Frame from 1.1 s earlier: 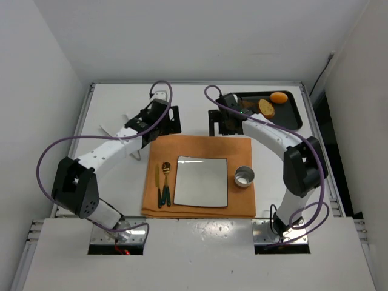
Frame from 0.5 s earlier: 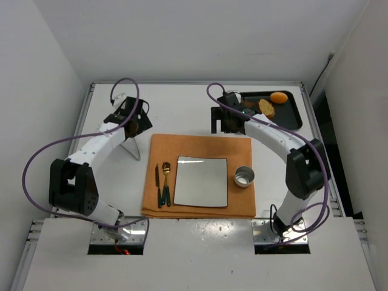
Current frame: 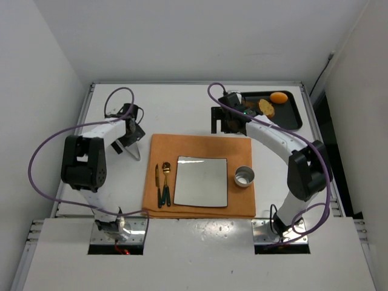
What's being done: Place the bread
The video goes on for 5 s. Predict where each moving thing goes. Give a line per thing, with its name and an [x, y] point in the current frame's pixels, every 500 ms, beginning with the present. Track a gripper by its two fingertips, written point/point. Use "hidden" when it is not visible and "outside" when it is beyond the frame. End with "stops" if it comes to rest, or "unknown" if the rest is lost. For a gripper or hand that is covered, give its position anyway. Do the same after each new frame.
metal tongs: [125, 138] [125, 138] [124, 135] [125, 112] [153, 105] [189, 106] [224, 106] [228, 111] [229, 116] [228, 114] [219, 111]
brown croissant: [244, 107] [244, 107] [244, 107] hidden hidden hidden [244, 107] [244, 107] [244, 108] [244, 103] [236, 97]
robot's left gripper: [121, 152]/[137, 140] [119, 153]/[134, 141] [118, 144]/[133, 134] [120, 120]/[131, 116] [168, 94]/[178, 95] [219, 100]/[228, 105] [219, 103]/[229, 110] [222, 111]/[231, 118] [221, 117]/[229, 123] [224, 118]/[231, 123] [215, 100]/[223, 105]
robot's right gripper: [216, 129]/[236, 129] [215, 130]/[236, 129] [214, 130]/[235, 130] [218, 128]/[239, 127] [255, 112]/[275, 122] [270, 122]/[287, 137] [272, 122]/[288, 137] [270, 124]/[286, 139] [268, 124]/[285, 139] stops

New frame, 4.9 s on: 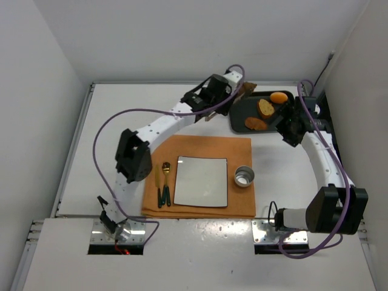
metal tongs: [228, 103] [193, 135] [194, 177] [193, 187] [195, 184] [191, 158] [168, 122] [144, 108] [134, 114] [128, 124] [127, 127]
brown croissant: [245, 90] [211, 118] [213, 166] [210, 176] [209, 178] stops
robot's left gripper: [222, 103]/[230, 108] [186, 136]/[195, 140] [188, 180]/[196, 186] [184, 187]/[193, 193] [182, 183]/[198, 192] [183, 157]/[198, 162] [164, 120]/[177, 118] [141, 115]/[152, 111] [128, 123]/[139, 117] [120, 131]/[137, 123] [125, 107]/[146, 100]
robot's right gripper: [268, 123]/[284, 138] [266, 124]/[282, 139] [264, 125]/[280, 140] [263, 126]/[279, 141] [261, 126]/[277, 140] [260, 126]/[276, 140] [260, 127]/[275, 141] [259, 128]/[274, 142] [258, 129]/[273, 143] [258, 129]/[273, 143] [262, 123]/[278, 136]

